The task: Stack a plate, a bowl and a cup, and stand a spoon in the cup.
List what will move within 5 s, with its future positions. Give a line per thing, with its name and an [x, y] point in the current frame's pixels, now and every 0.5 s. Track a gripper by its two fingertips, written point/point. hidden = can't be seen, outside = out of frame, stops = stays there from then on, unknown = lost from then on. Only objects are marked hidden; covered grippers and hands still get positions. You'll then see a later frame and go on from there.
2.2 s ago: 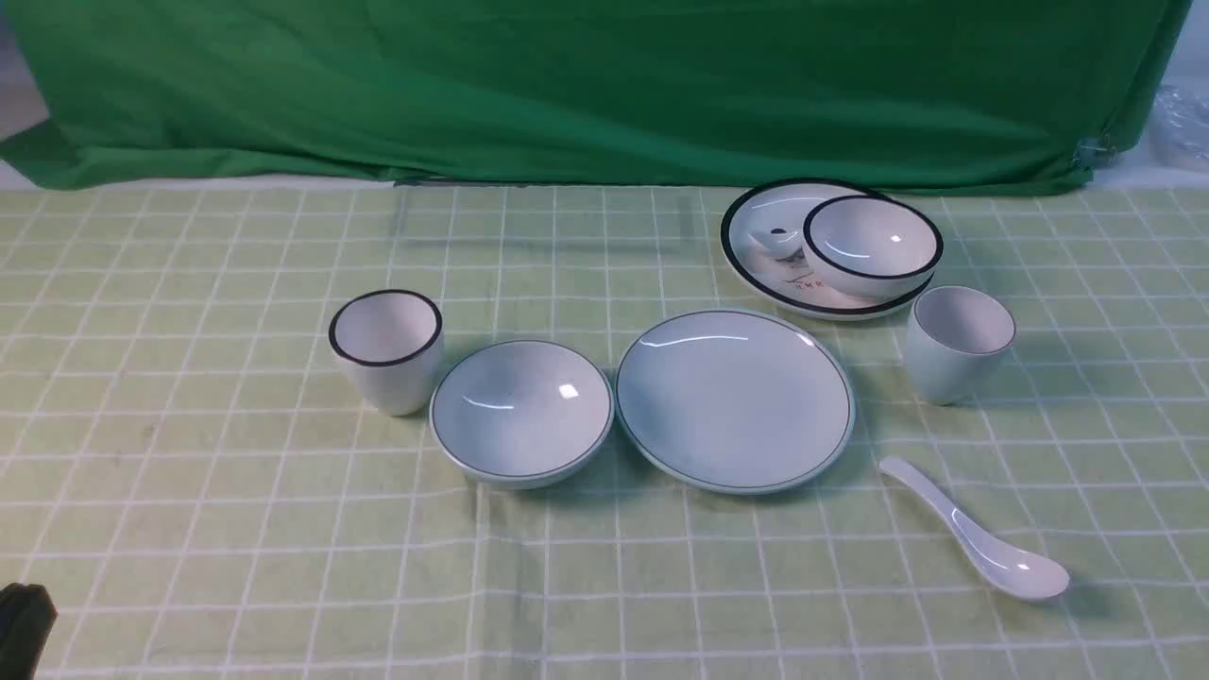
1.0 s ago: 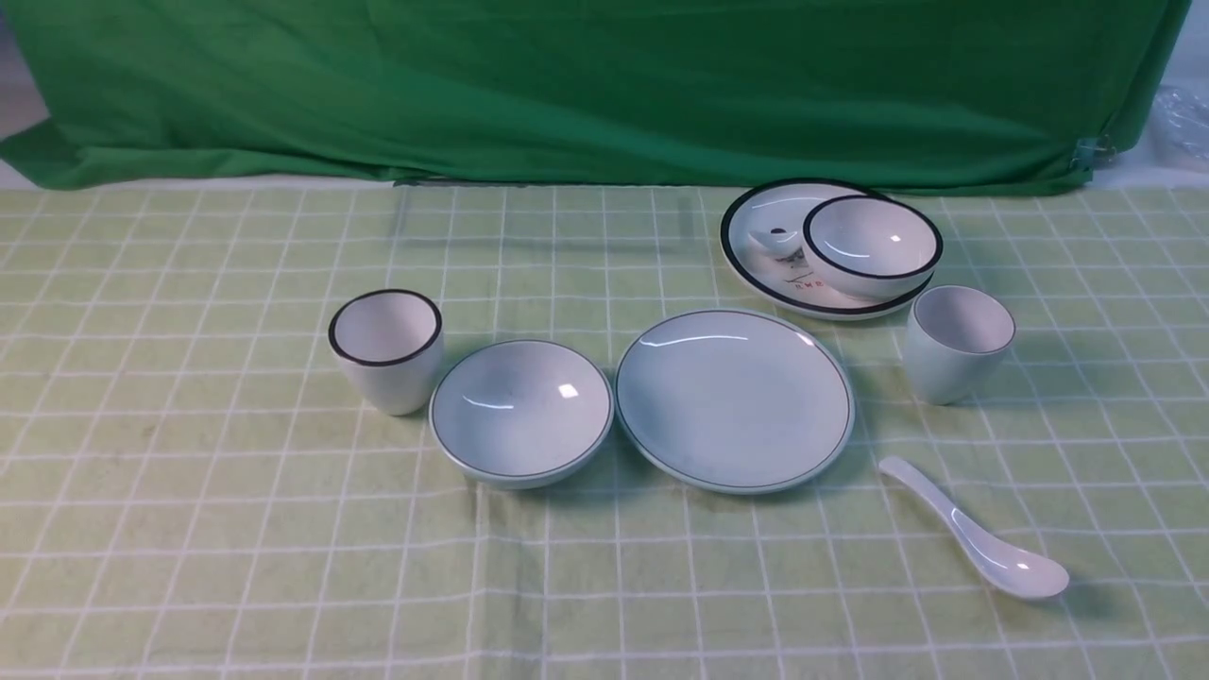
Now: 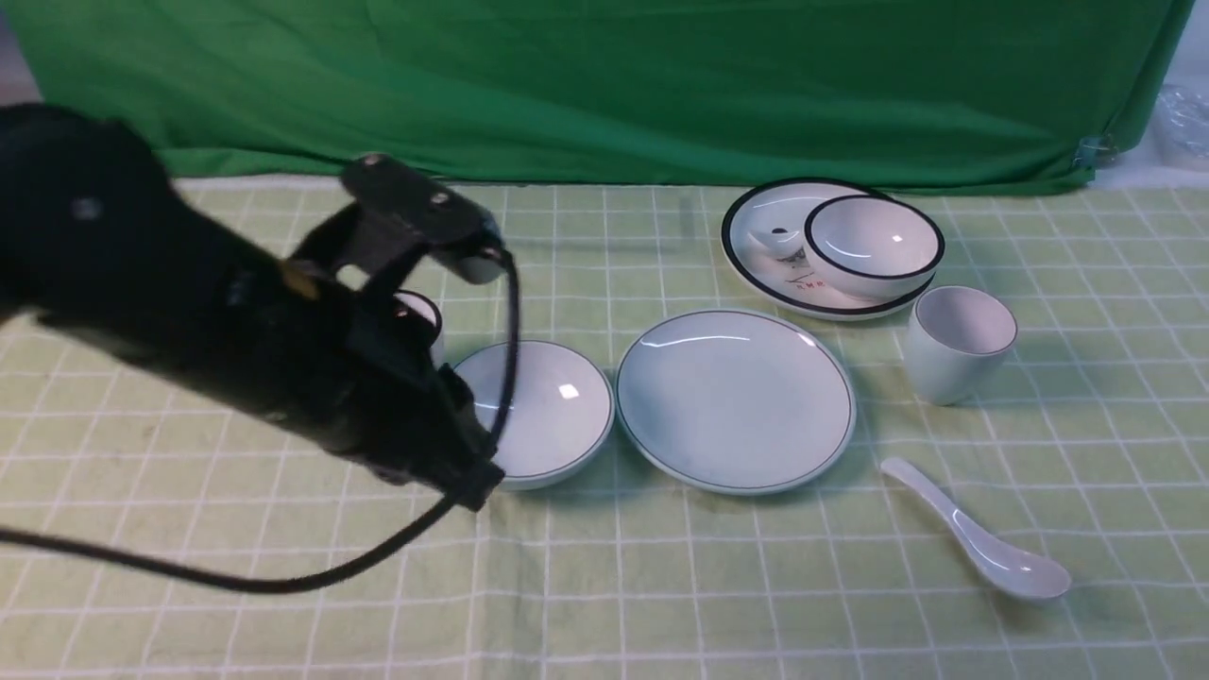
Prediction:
pale blue bowl: [521, 414] [521, 414] [538, 394] [632, 327] [730, 372] [744, 379] stops
pale blue cup: [958, 344] [958, 344] [958, 344] [958, 344] [958, 344] [958, 344] [958, 344] [962, 336] [888, 335] [765, 352] [754, 354]
robot's left gripper: [485, 454]/[486, 455] [549, 441]/[571, 488] [564, 475]/[566, 481] [712, 355]/[715, 360] [767, 437]/[768, 441] [775, 392]/[794, 441] [670, 222]/[680, 233] [409, 426]/[409, 427] [381, 436]/[381, 436] [374, 456]/[374, 457] [374, 457]/[374, 457]
robot's right gripper: outside outside outside outside outside [1187, 545]/outside [961, 357]/[1014, 333] [896, 366]/[925, 352] [832, 272]/[842, 267] [722, 361]/[731, 356] [702, 352]/[750, 324]

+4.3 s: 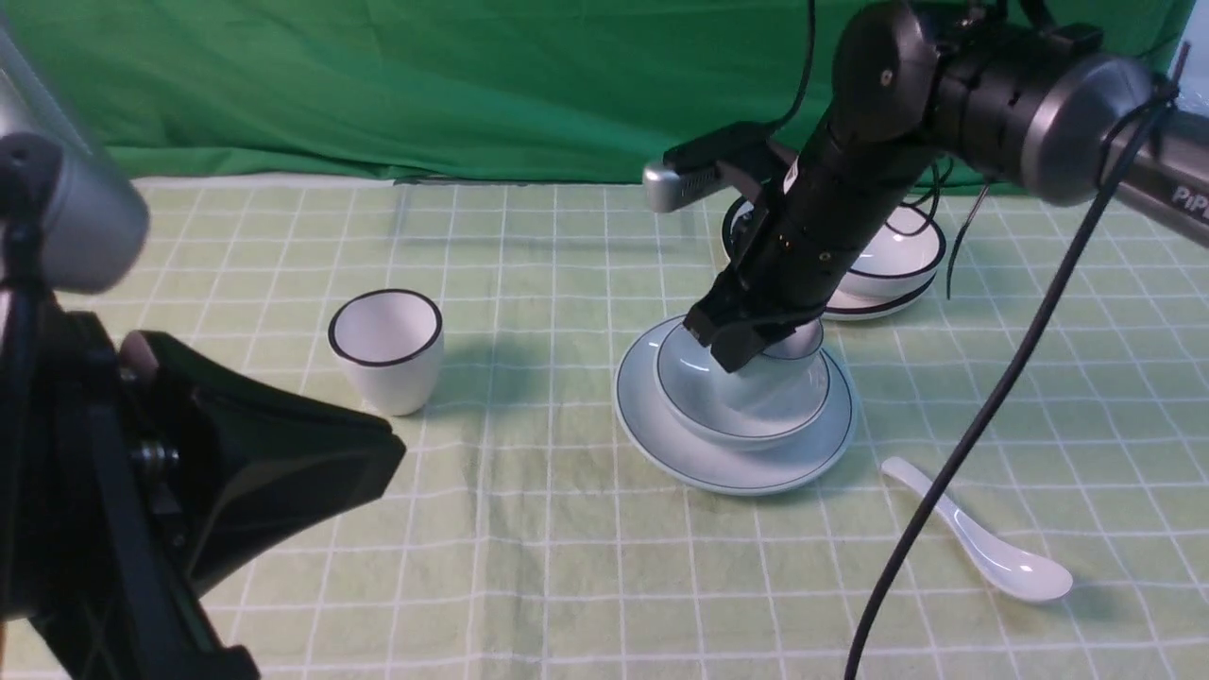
pale blue cup: [769, 351] [758, 353] [748, 355] stops
white ceramic spoon: [979, 533] [979, 533] [979, 533] [979, 532] [982, 529] [926, 357] [786, 235] [742, 273] [745, 295] stops
robot's left gripper: [375, 452]/[376, 452] [374, 457]/[374, 457] [380, 440]/[381, 440] [383, 431]/[383, 431] [389, 411]/[390, 411] [387, 409]/[388, 409] [388, 403]/[388, 404] [388, 399]/[388, 400] [360, 345]/[360, 345] [222, 524]/[222, 524] outside
robot's right gripper: [724, 356]/[733, 351] [717, 363]/[738, 350] [774, 230]/[816, 205] [949, 490]/[1003, 461] [918, 507]/[957, 486] [922, 378]/[942, 371] [744, 168]/[768, 161] [711, 240]/[734, 233] [740, 218]/[801, 201] [983, 435]/[1008, 420] [1093, 543]/[1115, 525]

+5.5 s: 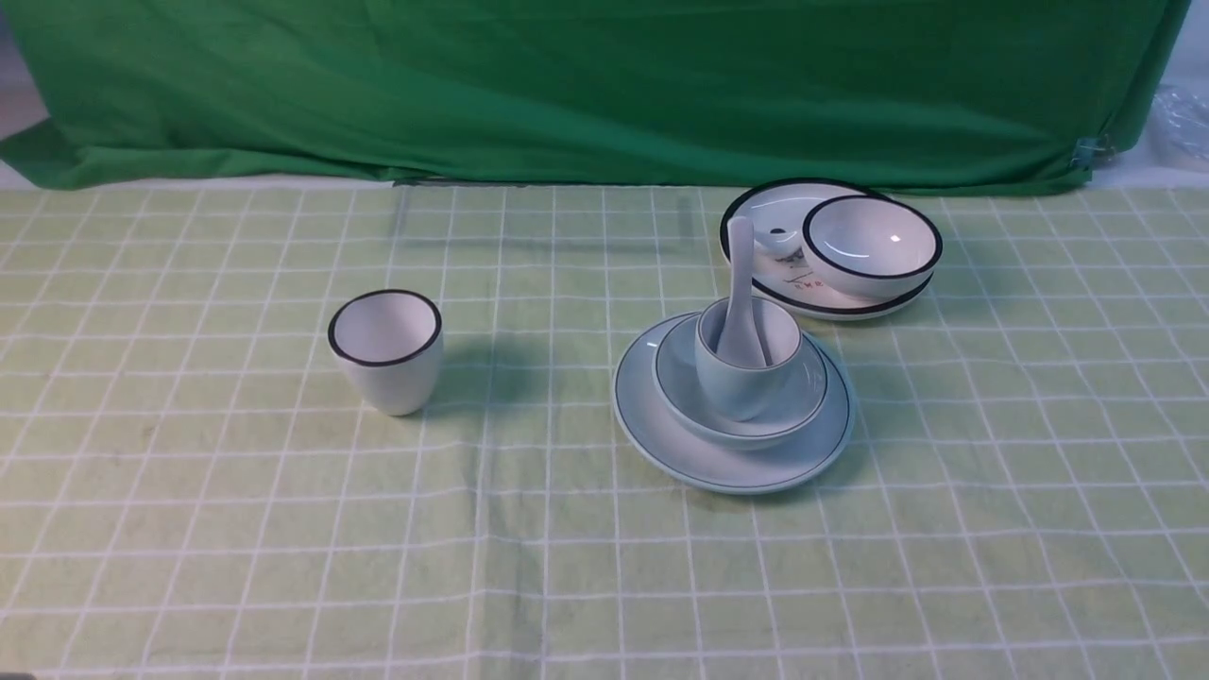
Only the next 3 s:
robot's left gripper: outside outside outside [149, 542]/[150, 542] [20, 598]/[20, 598] stops

